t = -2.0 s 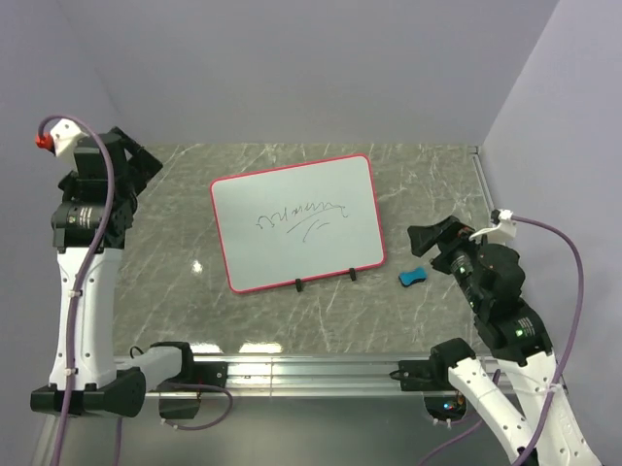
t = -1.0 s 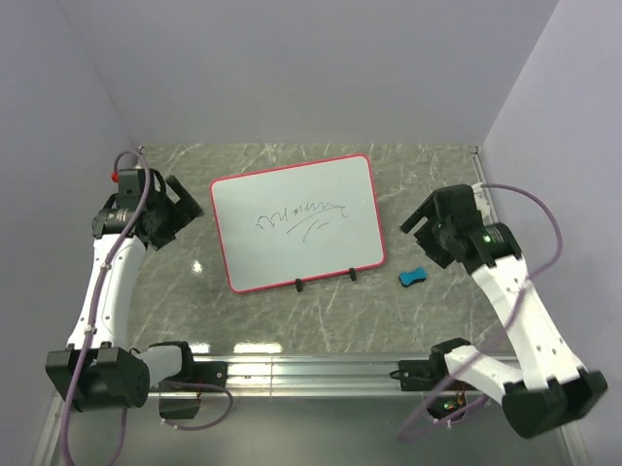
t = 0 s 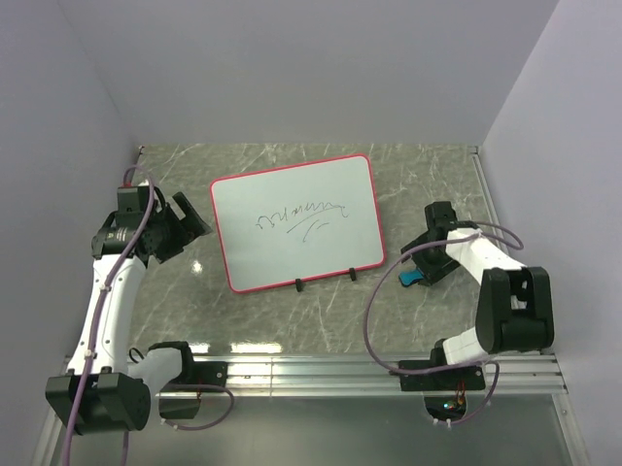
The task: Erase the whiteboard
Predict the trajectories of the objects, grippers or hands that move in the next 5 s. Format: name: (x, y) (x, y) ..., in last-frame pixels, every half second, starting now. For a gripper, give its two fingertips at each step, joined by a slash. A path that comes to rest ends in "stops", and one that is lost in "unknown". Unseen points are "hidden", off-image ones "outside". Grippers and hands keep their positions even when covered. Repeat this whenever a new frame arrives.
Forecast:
blue eraser: (413, 277) (413, 276) (423, 260) (433, 267) (441, 289) (423, 277) (351, 230) (262, 217) (269, 226) (277, 238) (266, 213)
robot's left gripper: (182, 248)/(209, 228) (184, 249)/(209, 231) (194, 223)/(212, 212) (202, 211)/(224, 202) (225, 205)/(239, 197) (247, 207)/(249, 206) (249, 210)/(249, 209) (247, 211)/(248, 211) (245, 214)/(246, 214) stops
robot's right gripper: (406, 262)/(421, 282) (413, 271)/(419, 277) (423, 255)/(430, 261) (435, 258)/(442, 265) (444, 279)/(451, 287) (424, 266)/(430, 273) (345, 216)/(352, 221) (253, 205)/(262, 207) (267, 217)/(276, 220) (275, 233)/(284, 234) (265, 218)/(274, 220)

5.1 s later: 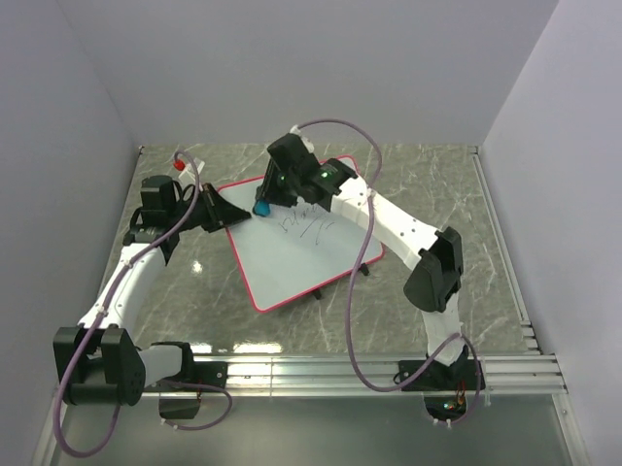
blue eraser: (262, 206) (296, 245) (284, 205) (310, 231) (314, 240) (296, 218) (309, 219) (309, 202) (316, 217) (324, 218) (310, 181)
robot's right gripper: (259, 197)/(268, 200) (295, 239)/(303, 242) (283, 194)/(291, 197) (308, 223)/(316, 226) (301, 215)/(309, 218) (288, 205)/(295, 208) (335, 252)/(343, 255) (305, 189)/(312, 193) (309, 204)/(316, 208) (332, 233)/(339, 236) (303, 167)/(310, 171)

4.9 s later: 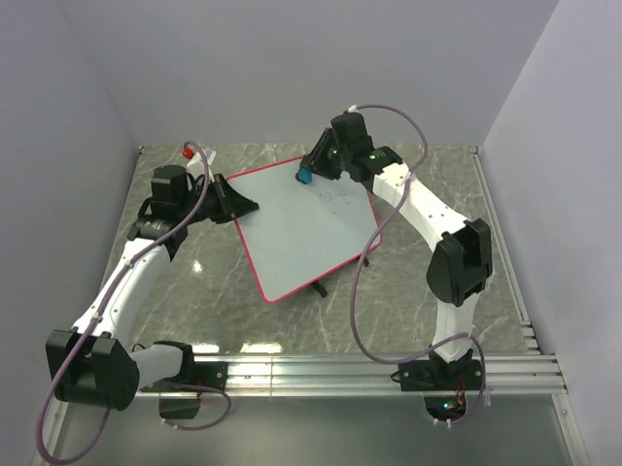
blue eraser: (305, 173) (341, 237) (320, 183) (326, 194) (342, 206) (330, 177) (349, 201) (354, 193) (384, 209) (413, 236) (414, 247)
robot's left gripper: (255, 207)/(256, 206) (254, 209)/(255, 208) (255, 207)/(256, 207) (254, 209)/(255, 208) (253, 208)/(255, 208) (254, 208)/(255, 208) (254, 209)/(255, 208) (254, 208)/(255, 208) (257, 207)/(258, 207) (259, 218)/(260, 218) (267, 212)/(269, 211)
robot's right gripper: (303, 165)/(310, 169) (338, 231)/(345, 235) (317, 176)/(324, 180) (328, 194)/(334, 199) (339, 198)/(345, 203) (326, 170)/(333, 175) (348, 198)/(354, 203) (339, 176)/(345, 182) (402, 200)/(406, 207) (414, 232)/(420, 240) (418, 238)/(424, 245)

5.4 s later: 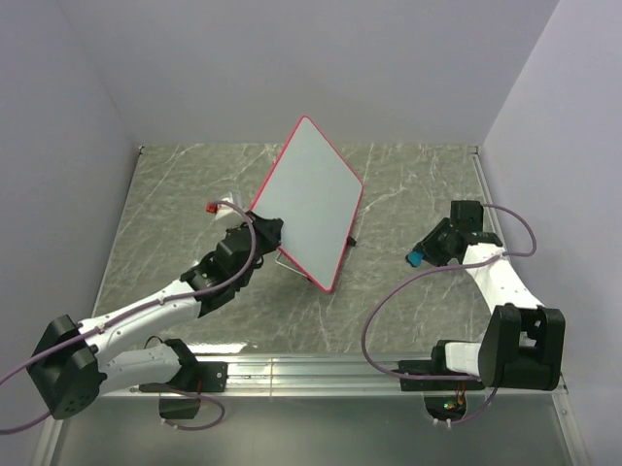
red-framed whiteboard: (311, 203) (292, 206) (296, 201) (296, 203) (295, 213) (289, 227) (286, 235) (286, 239) stops
blue eraser: (416, 256) (415, 263) (416, 272) stops
robot's left gripper: (276, 222)/(278, 221) (259, 226)/(261, 225) (270, 225)/(272, 224) (278, 238)/(281, 238) (278, 252)/(281, 251) (264, 276)/(279, 273) (260, 287)/(280, 284) (255, 289)/(286, 289) (246, 288)/(285, 290) (242, 279)/(283, 279) (219, 250)/(262, 249)
robot's right gripper: (416, 249)/(422, 255) (414, 254)/(420, 261) (404, 254)/(424, 275) (405, 257)/(425, 279) (405, 258)/(425, 279) (405, 257)/(425, 279) (405, 258)/(425, 280) (404, 259)/(424, 280) (404, 258)/(423, 279) (403, 258)/(422, 280) (401, 246)/(419, 268)

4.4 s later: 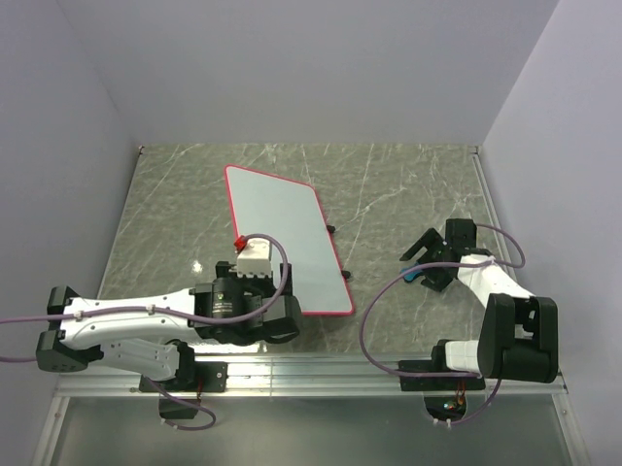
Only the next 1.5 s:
robot's left gripper: (243, 282)/(284, 282) (225, 263)/(267, 261) (208, 170)/(251, 165) (179, 154)/(217, 142)
robot's right gripper: (403, 259)/(422, 280) (401, 253)/(420, 275) (386, 185)/(405, 202) (390, 180)/(410, 195)

